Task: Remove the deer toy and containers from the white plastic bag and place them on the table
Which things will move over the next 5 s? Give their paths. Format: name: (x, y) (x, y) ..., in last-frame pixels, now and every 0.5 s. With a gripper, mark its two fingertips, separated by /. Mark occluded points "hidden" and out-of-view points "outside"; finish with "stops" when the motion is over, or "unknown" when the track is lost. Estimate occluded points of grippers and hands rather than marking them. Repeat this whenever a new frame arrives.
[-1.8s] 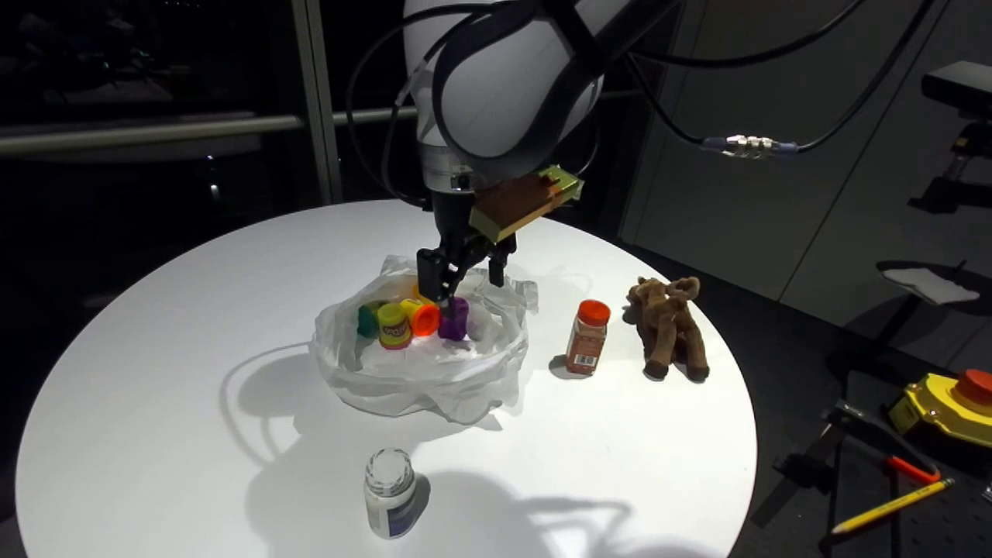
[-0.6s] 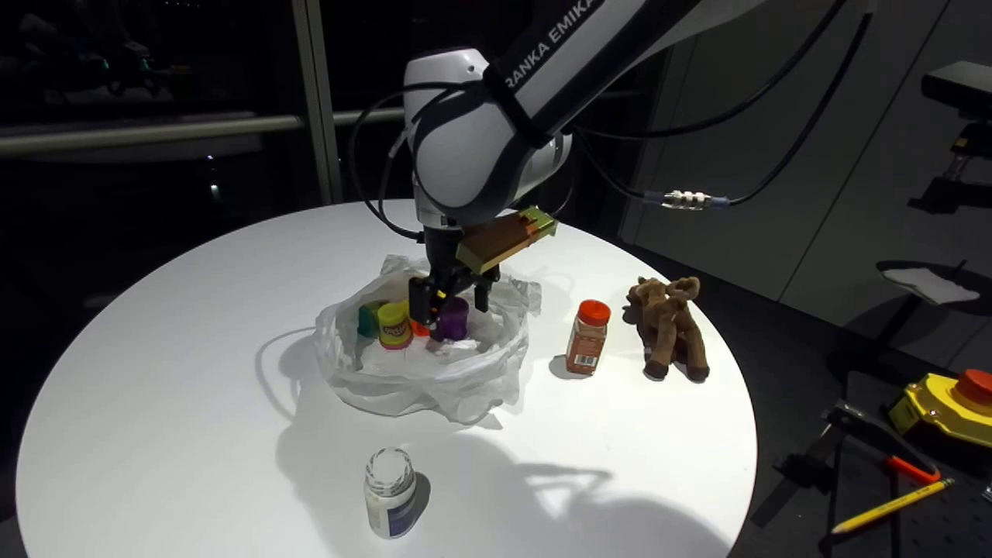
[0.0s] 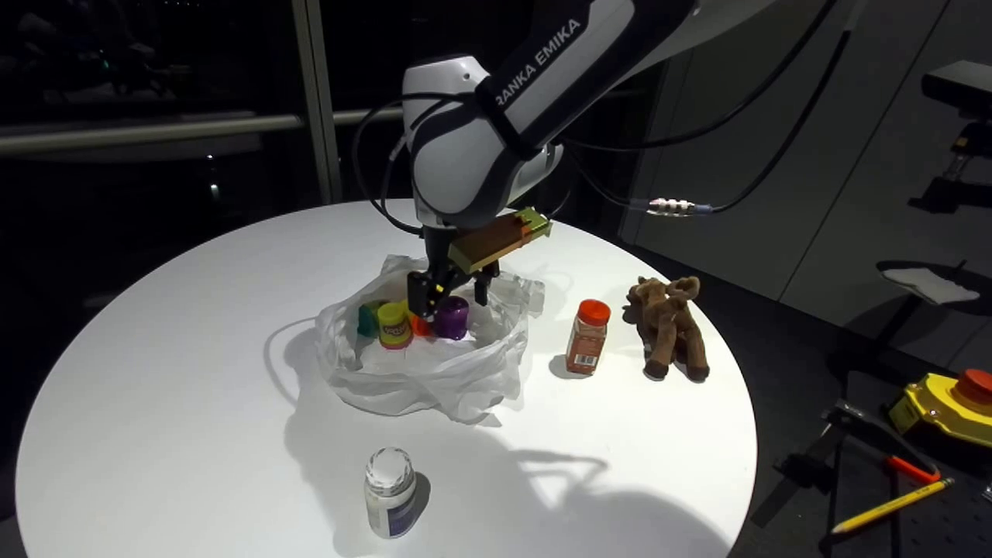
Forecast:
purple container: (451, 318) (452, 315) (453, 312) (450, 318) (456, 386) (480, 475) (488, 468) (495, 467) stops
gripper: (480, 305)/(439, 331) (470, 305)/(438, 323) (463, 308)/(439, 321) (466, 294)/(438, 310) (457, 366)/(417, 395) (503, 448)/(462, 479) (511, 437)/(471, 455) (546, 420)/(476, 447) (510, 321)/(438, 342) (470, 275)/(407, 299) (463, 289)/(412, 316)

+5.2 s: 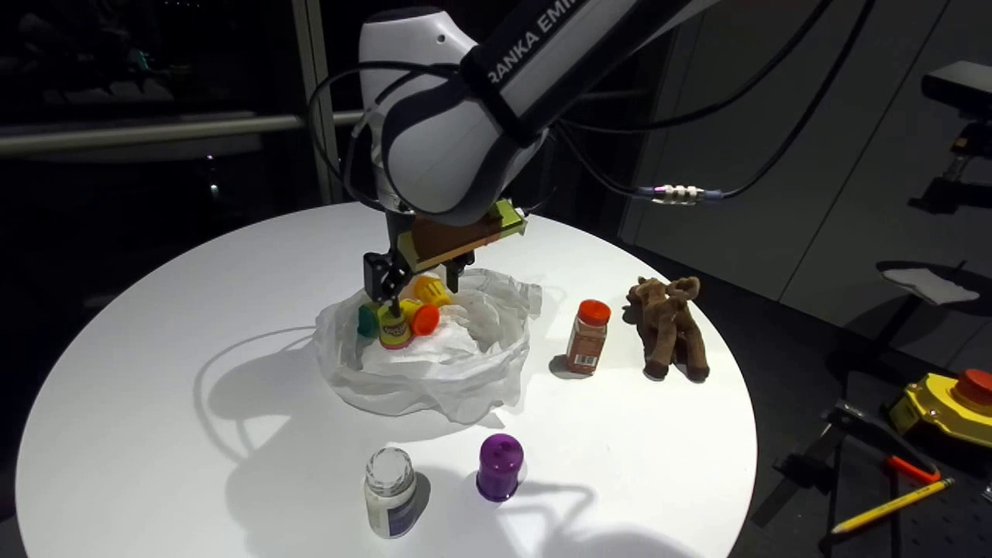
Play-Doh tub with pink lid: (394, 325) (394, 325) (391, 326) (388, 327) (386, 309) (402, 300) (477, 336) (591, 392) (645, 432) (643, 441) (642, 450)
gripper: (451, 290)/(398, 314) (426, 296)/(372, 317) (411, 307)/(363, 327) (398, 317)/(374, 328) (397, 304)/(372, 315) (405, 283)/(374, 294) (490, 322)/(456, 332) (611, 380)/(576, 387) (656, 421)/(625, 426) (657, 408)/(596, 427) (621, 383)/(550, 414)

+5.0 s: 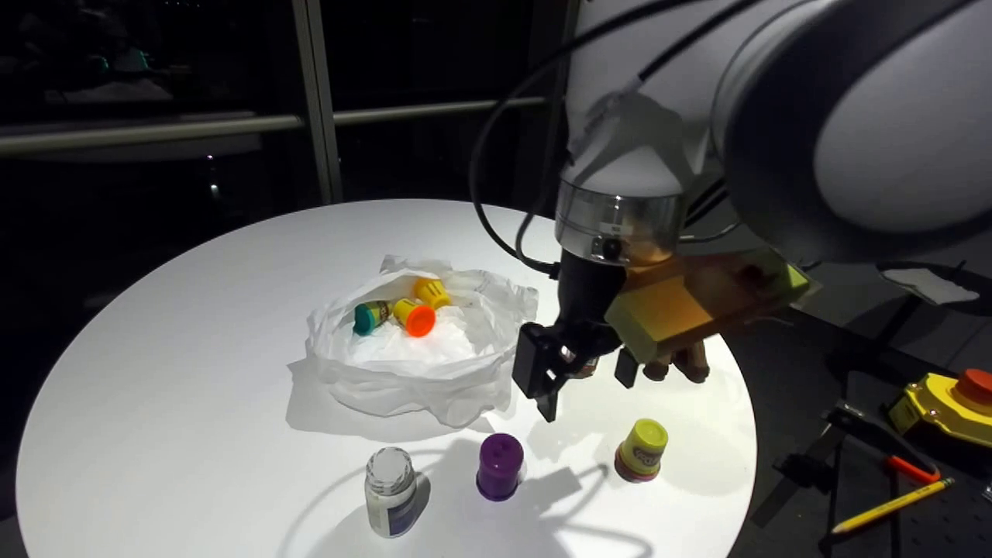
Play-Doh tub with orange lid: (414, 318) (414, 318) (414, 318) (414, 318) (414, 318) (415, 315) (422, 314) (440, 315) (457, 316) (526, 349) (614, 393)
gripper: (621, 383)/(550, 414) (538, 308)/(472, 339) (482, 279)/(434, 313) (455, 289)/(414, 320) (436, 300)/(394, 329) (430, 310)/(401, 331) (422, 306)/(403, 319) (412, 295)/(389, 309) (456, 299)/(428, 314) (548, 335)/(517, 350) (650, 394)/(619, 409)

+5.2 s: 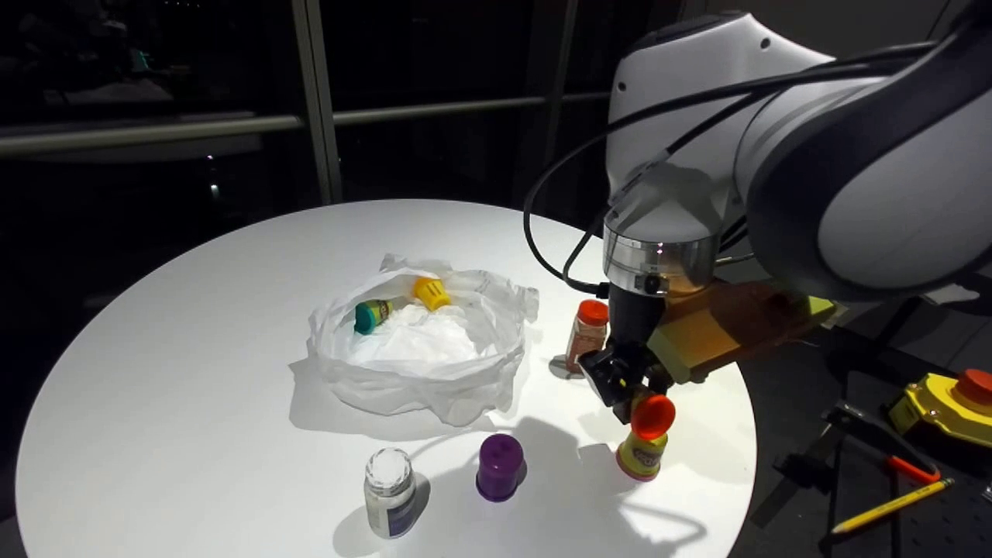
Play-Doh tub with orange lid: (649, 411) (617, 433) (585, 456) (576, 461) (570, 464) stops
Play-Doh tub with yellow lid: (431, 293) (431, 293) (431, 293) (431, 293) (431, 293) (431, 293) (431, 293) (431, 293) (431, 293) (416, 295) (409, 298)
gripper: (653, 403)/(623, 417) (608, 400)/(580, 413) (588, 445)/(561, 462) (589, 424)/(543, 456) (540, 301)/(481, 327) (482, 259)/(424, 278) (472, 285)/(421, 302) (456, 290)/(407, 304) (445, 296)/(412, 307) (429, 287)/(399, 296) (417, 294)/(395, 301)

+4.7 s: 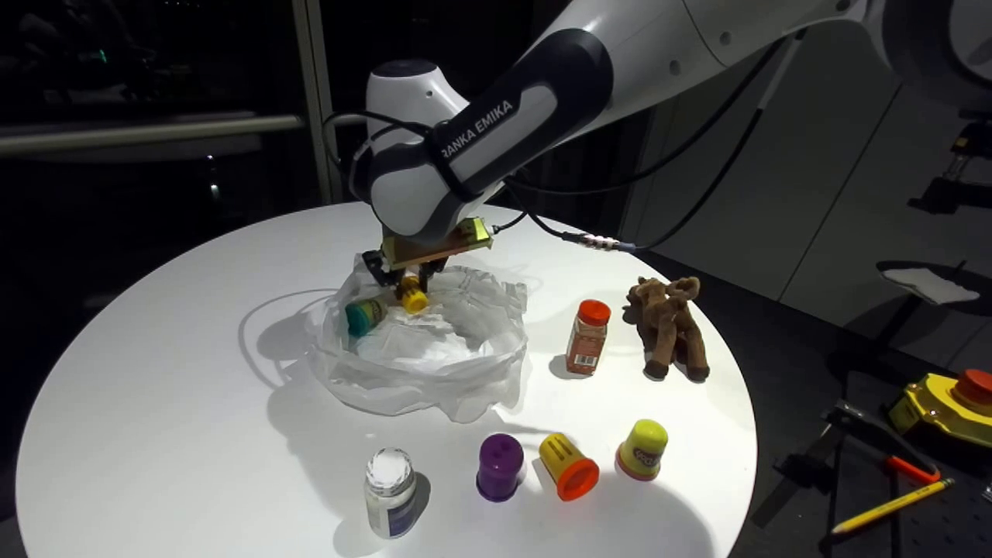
Play-Doh tub with yellow lid: (412, 295) (408, 300) (428, 286) (503, 268) (547, 257) (540, 289) (553, 298) (569, 306) stops
gripper: (422, 290)/(401, 296) (416, 296)/(394, 304) (432, 288)/(406, 296) (528, 260)/(502, 267) (560, 255)/(536, 257) (553, 289)/(530, 290) (566, 308)/(543, 309) (578, 292)/(538, 296) (500, 239)/(438, 242) (446, 287)/(378, 288) (436, 317)/(374, 317)

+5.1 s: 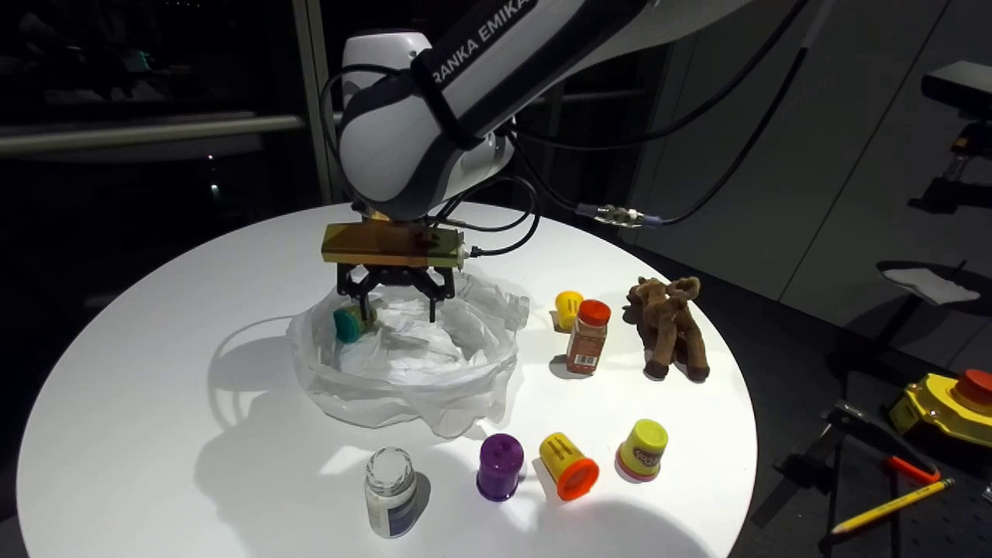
gripper: (432, 318)/(370, 317) (424, 318)/(365, 317) (414, 310)/(356, 308) (409, 308)/(351, 305) (404, 309)/(348, 305) (397, 318)/(340, 313) (379, 329)/(338, 325) (367, 327)/(340, 324) (382, 315)/(356, 314) (384, 289)/(356, 288) (375, 309)/(343, 306)

